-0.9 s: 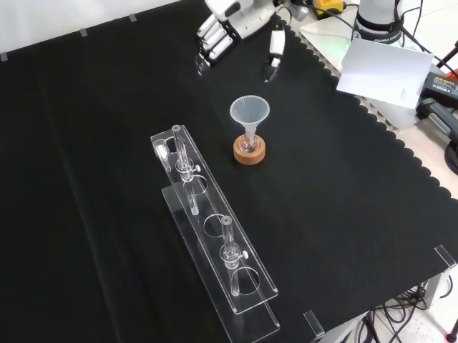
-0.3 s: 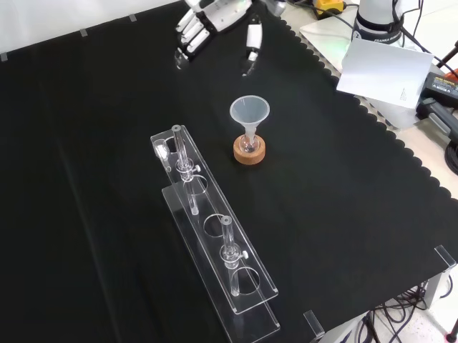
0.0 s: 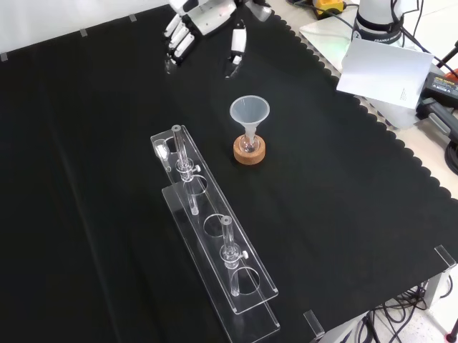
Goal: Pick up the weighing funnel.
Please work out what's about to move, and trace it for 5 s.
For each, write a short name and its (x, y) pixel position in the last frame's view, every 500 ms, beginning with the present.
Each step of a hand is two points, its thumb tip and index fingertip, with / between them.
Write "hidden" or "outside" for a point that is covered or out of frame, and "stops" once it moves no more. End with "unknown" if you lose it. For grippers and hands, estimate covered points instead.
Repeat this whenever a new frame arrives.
white five-fingered robot hand: (228, 77)/(169, 71) (211, 83)/(156, 77) (196, 109)/(145, 108) (188, 124)/(140, 124) (182, 137)/(136, 139) (183, 142)/(139, 145) (182, 145)/(142, 152) (181, 145)/(141, 152) (180, 146)/(140, 152) (177, 146)/(144, 153) (175, 147)/(147, 154)

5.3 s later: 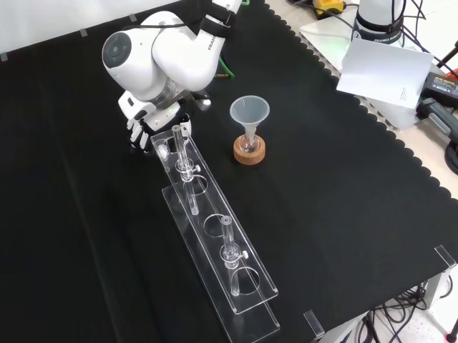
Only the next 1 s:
white five-fingered robot hand: (174, 147)/(150, 154) (173, 144)/(152, 151) (172, 139)/(153, 146)

